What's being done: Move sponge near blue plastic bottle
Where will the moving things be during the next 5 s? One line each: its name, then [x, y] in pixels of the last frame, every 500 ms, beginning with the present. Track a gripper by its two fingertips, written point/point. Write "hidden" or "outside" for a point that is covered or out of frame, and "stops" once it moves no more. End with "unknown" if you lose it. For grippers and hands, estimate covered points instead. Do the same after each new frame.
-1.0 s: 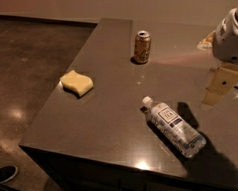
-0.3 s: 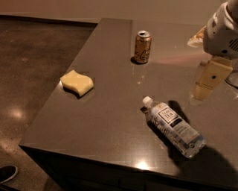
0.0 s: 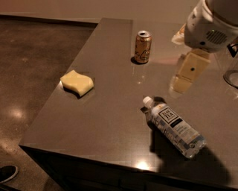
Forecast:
yellow sponge: [77, 83] [77, 83] [77, 83] [77, 83] [77, 83] [77, 83] [77, 83] [77, 83] [80, 82] [96, 80] [112, 82]
robot gripper: [174, 95]/[174, 41] [144, 92]/[152, 41] [119, 93]/[131, 48] [98, 94]/[111, 56] [84, 98]/[96, 64] [77, 101]/[89, 69] [75, 100]/[85, 72] [79, 94]/[83, 80] [83, 93]/[86, 83] [99, 90]/[103, 80] [115, 92]/[119, 82]

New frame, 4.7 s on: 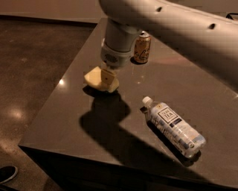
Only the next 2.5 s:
yellow sponge: [102, 79] [117, 83] [129, 86] [132, 86] [135, 87] [136, 87]
robot gripper: [105, 90]/[109, 80] [121, 93]/[124, 83] [132, 96]/[135, 86] [135, 96]/[138, 86] [132, 101]/[140, 80] [128, 105]/[141, 75]

